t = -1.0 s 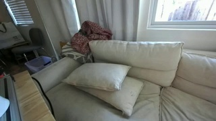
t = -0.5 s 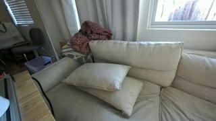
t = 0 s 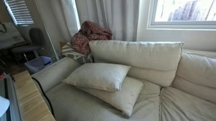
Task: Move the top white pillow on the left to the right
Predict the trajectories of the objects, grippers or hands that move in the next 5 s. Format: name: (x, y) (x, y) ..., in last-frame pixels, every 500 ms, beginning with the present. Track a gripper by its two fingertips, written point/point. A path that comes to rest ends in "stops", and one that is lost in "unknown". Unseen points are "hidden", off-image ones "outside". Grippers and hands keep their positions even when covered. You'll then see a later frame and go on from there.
gripper: outside (109, 21)/(97, 19) (119, 37)/(108, 34) (120, 39)/(109, 35) (123, 55)/(113, 50) (122, 64)/(114, 58) (123, 71)/(115, 64) (124, 75)/(117, 68) (128, 75)/(120, 68) (124, 76)/(118, 70) (121, 74)/(118, 71)

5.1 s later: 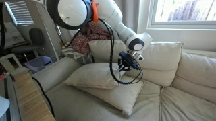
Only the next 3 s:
white pillow: (97, 76) (98, 75) (117, 75) (154, 82) (185, 98) (185, 111) (182, 114)
gripper: (120, 72)/(118, 71) (122, 69)/(121, 68) (145, 68)/(144, 67) (191, 62)/(188, 61) outside outside/(203, 45) (173, 44)/(157, 38)

